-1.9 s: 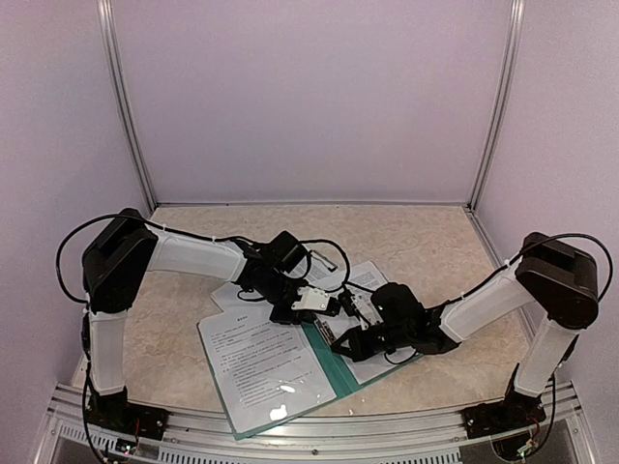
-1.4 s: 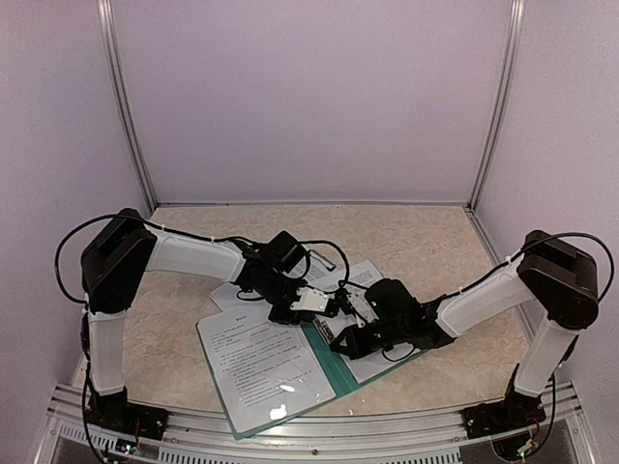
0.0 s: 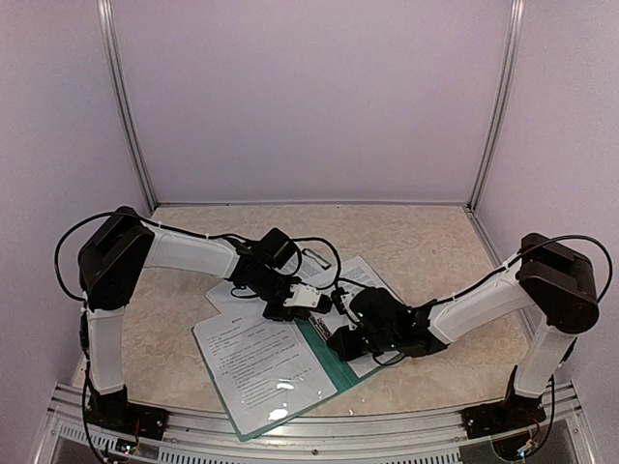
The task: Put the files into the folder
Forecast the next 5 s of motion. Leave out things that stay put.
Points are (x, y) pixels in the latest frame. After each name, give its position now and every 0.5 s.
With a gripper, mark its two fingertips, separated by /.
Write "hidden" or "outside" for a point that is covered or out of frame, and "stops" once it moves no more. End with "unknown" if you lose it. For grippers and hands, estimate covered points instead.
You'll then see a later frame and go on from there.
green folder: (301, 346) (299, 343) (299, 342) (298, 342) (298, 341) (298, 341) (299, 341) (306, 345) (312, 361) (312, 366) (312, 366)
printed paper sheet: (357, 313) (353, 308) (351, 306) (350, 303) (348, 301) (348, 300) (347, 298) (355, 303) (360, 316) stops
robot's left gripper: (308, 321)/(308, 321) (305, 318)/(305, 318) (303, 316)/(303, 316) (303, 316)/(303, 316) (302, 316)/(302, 316) (302, 315)/(302, 315) (301, 314)/(301, 314) (312, 316)/(312, 316) (319, 332)/(319, 332) (325, 309)/(317, 344) (289, 267)/(307, 299)
robot's right gripper: (331, 348)/(333, 347) (330, 344)/(332, 344) (327, 343)/(329, 343) (327, 343)/(329, 342) (331, 340)/(333, 340) (330, 340)/(332, 339) (330, 339)/(333, 338) (339, 338)/(341, 337) (341, 349)/(352, 343) (356, 352)/(369, 345) (349, 354)/(367, 341)

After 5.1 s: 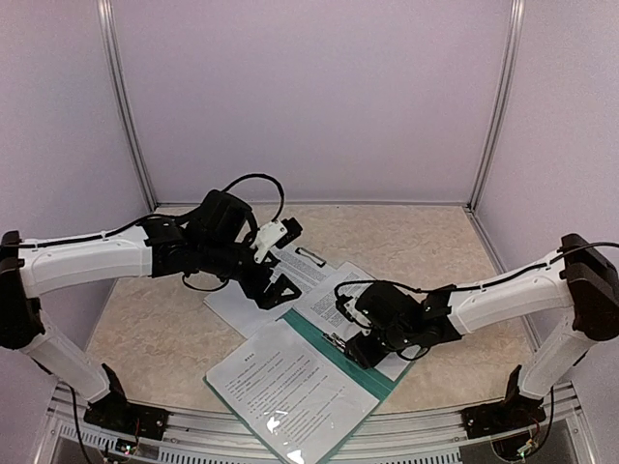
green folder: (312, 366) (307, 359) (318, 341) (329, 324) (329, 324) (329, 324) (329, 324) (332, 322) (336, 321) stops
printed paper sheet: (362, 319) (354, 315) (367, 311) (380, 306) (380, 306) (380, 306) (380, 306) (384, 306) (388, 304) stops
robot's left gripper: (277, 265)/(299, 294) (222, 281)/(258, 289) (207, 303)/(248, 305) (202, 311)/(241, 304) (213, 316)/(246, 303) (218, 324)/(247, 311) (222, 328)/(251, 315) (227, 326)/(254, 310) (233, 321)/(258, 304) (220, 325)/(249, 310) (212, 329)/(242, 316)
robot's right gripper: (346, 355)/(363, 341) (331, 348)/(339, 341) (338, 331)/(346, 328) (329, 314)/(352, 312) (372, 287)/(402, 290) (415, 300)/(441, 308) (418, 300)/(441, 307) (404, 289)/(420, 295) (405, 288)/(420, 295) (423, 304)/(445, 313) (428, 324)/(452, 335)

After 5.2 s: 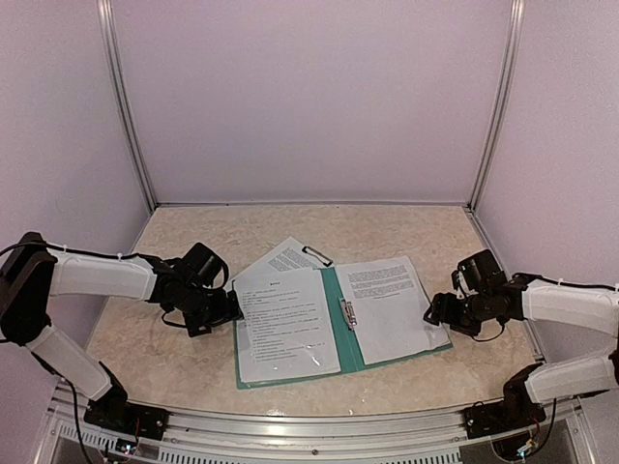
green folder: (338, 322) (338, 322) (337, 322) (331, 327) (335, 329) (340, 326) (343, 322) (345, 318) (344, 314) (337, 311) (308, 306)
printed paper sheet: (390, 308) (390, 308) (389, 309) (384, 312) (386, 312) (388, 310) (390, 308) (392, 307) (392, 307) (389, 313) (358, 318)
robot's left gripper: (211, 328)/(242, 316) (213, 326)/(242, 311) (235, 317)/(257, 299) (224, 328)/(244, 311) (228, 325)/(245, 312) (232, 315)/(247, 301) (240, 306)/(253, 295) (251, 296)/(264, 287) (256, 291)/(262, 287) (258, 279)/(258, 279) (242, 258)/(242, 258)
robot's right gripper: (425, 316)/(451, 325) (413, 297)/(437, 301) (409, 293)/(429, 297) (401, 297)/(420, 301) (392, 301)/(410, 305) (392, 302)/(410, 305) (392, 302)/(411, 305) (393, 302)/(412, 305) (392, 303)/(412, 305) (398, 306)/(423, 307) (399, 299)/(426, 299)

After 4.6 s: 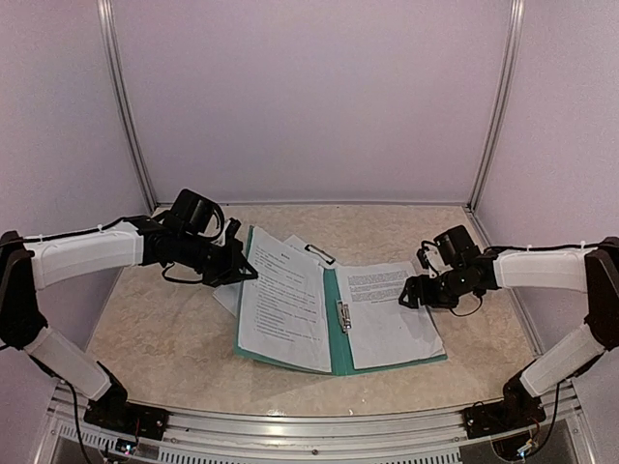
green folder: (336, 310) (300, 305) (250, 303) (235, 292) (246, 296) (258, 300) (262, 307) (263, 309) (262, 309) (277, 310) (308, 312)
printed paper sheet: (389, 314) (350, 319) (291, 320) (265, 304) (266, 306) (266, 308) hidden hidden hidden hidden hidden
robot's left gripper: (256, 275)/(256, 275) (234, 254)/(234, 254) (190, 240)/(190, 240) (183, 237)/(183, 237) (198, 238)/(206, 238) (229, 245)/(246, 241) (265, 248)/(299, 237) (237, 278)/(271, 268) (200, 300)/(233, 285) (215, 326)/(244, 312) (243, 323)/(275, 314)
robot's right gripper: (399, 301)/(425, 302) (396, 304)/(423, 305) (371, 308)/(396, 307) (365, 306)/(389, 305) (351, 303)/(374, 302) (348, 303)/(372, 301) (357, 299)/(382, 299) (341, 285)/(362, 285) (299, 313)/(320, 310) (291, 319)/(312, 317) (323, 335)/(345, 334)

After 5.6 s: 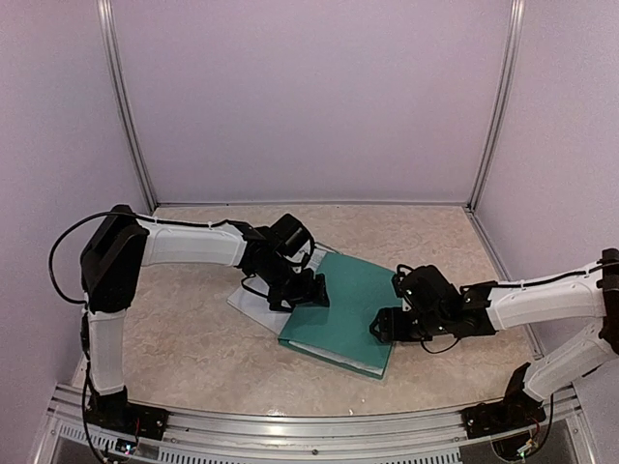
green folder: (343, 313) (370, 308) (370, 308) (370, 308) (370, 308) (370, 308) (375, 309) (405, 316) stops
white clipboard with printed page: (291, 287) (300, 284) (300, 284) (300, 284) (300, 284) (300, 284) (303, 284) (323, 285) (317, 282) (297, 290) (297, 294)
robot's left gripper: (297, 311)/(329, 305) (321, 308)/(353, 304) (323, 295)/(353, 291) (350, 287)/(377, 283) (294, 271)/(325, 265) (220, 264)/(255, 254) (208, 263)/(246, 255) (220, 271)/(257, 269) (223, 271)/(260, 269) (197, 251)/(235, 244) (193, 258)/(231, 250)
robot's right gripper: (370, 329)/(396, 329) (408, 317)/(435, 319) (406, 302)/(435, 303) (408, 297)/(437, 297) (367, 273)/(395, 271) (288, 273)/(313, 268) (295, 282)/(322, 278) (328, 285)/(357, 282) (319, 291)/(343, 283) (294, 315)/(312, 298) (315, 309)/(338, 285)

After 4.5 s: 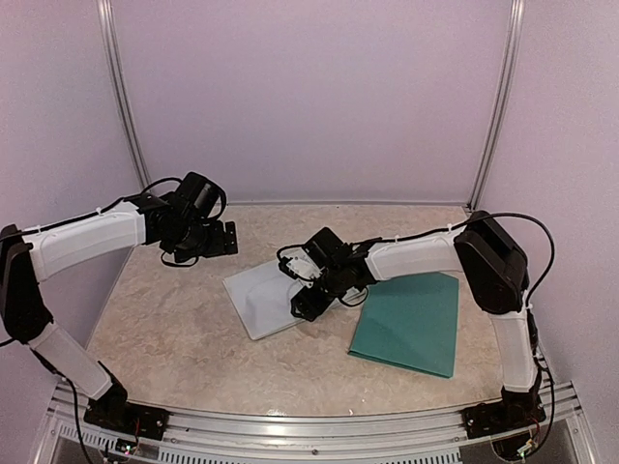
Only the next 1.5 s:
robot's left gripper: (196, 252)/(234, 245) (193, 257)/(231, 249) (180, 224)/(215, 216) (169, 205)/(206, 201)
robot's right gripper: (294, 317)/(311, 299) (315, 303)/(339, 279) (375, 226)/(415, 212) (397, 213)/(439, 202)

